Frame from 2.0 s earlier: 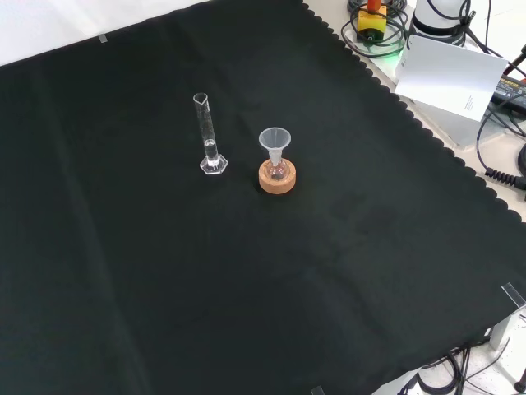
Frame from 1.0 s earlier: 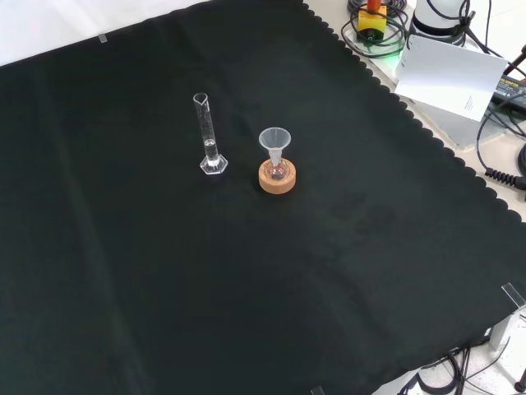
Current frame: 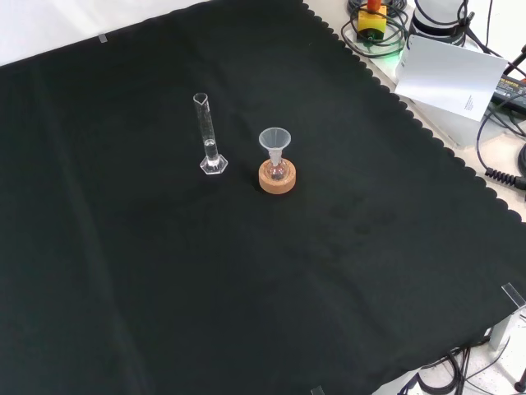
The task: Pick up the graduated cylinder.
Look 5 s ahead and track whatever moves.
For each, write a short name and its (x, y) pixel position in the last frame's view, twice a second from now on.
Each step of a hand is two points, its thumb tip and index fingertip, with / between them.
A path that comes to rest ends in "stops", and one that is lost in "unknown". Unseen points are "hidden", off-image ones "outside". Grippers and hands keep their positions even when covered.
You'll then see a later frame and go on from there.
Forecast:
robot hand: outside (216, 36)/(166, 31) (213, 54)/(159, 45) (214, 70)/(160, 62) (218, 86)/(165, 81) (223, 102)/(171, 101) (224, 111)/(173, 111) (226, 118)/(174, 118) (225, 125)/(174, 124) (225, 131)/(176, 128) (223, 132)/(178, 131)

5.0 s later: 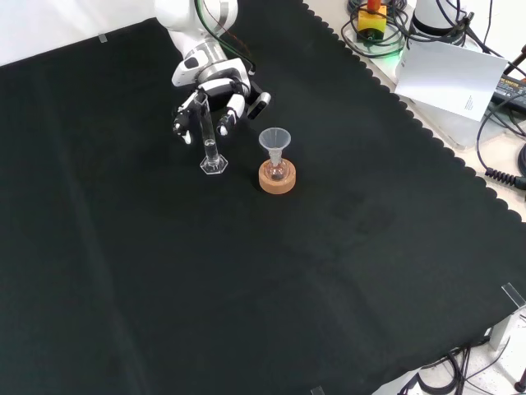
robot hand: (223, 132)/(178, 131) (221, 131)/(178, 129) (221, 131)/(180, 131) (221, 132)/(182, 132) (220, 133)/(182, 133) (216, 133)/(182, 134) (215, 133)/(183, 134) (217, 133)/(183, 133) (218, 133)/(184, 132) (221, 132)/(193, 132) (220, 130)/(196, 130)

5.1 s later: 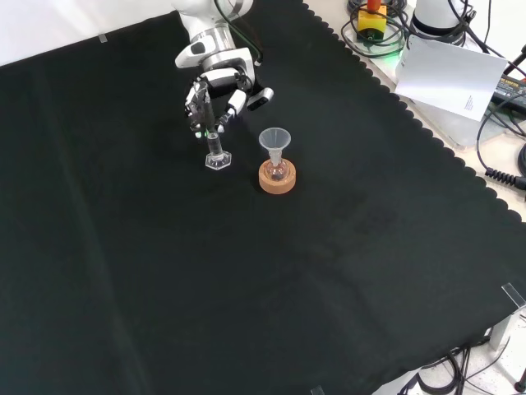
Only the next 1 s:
glass graduated cylinder: (210, 128) (210, 120) (210, 106)
robot hand: (220, 129)/(196, 129) (221, 124)/(196, 121) (222, 110)/(196, 107)

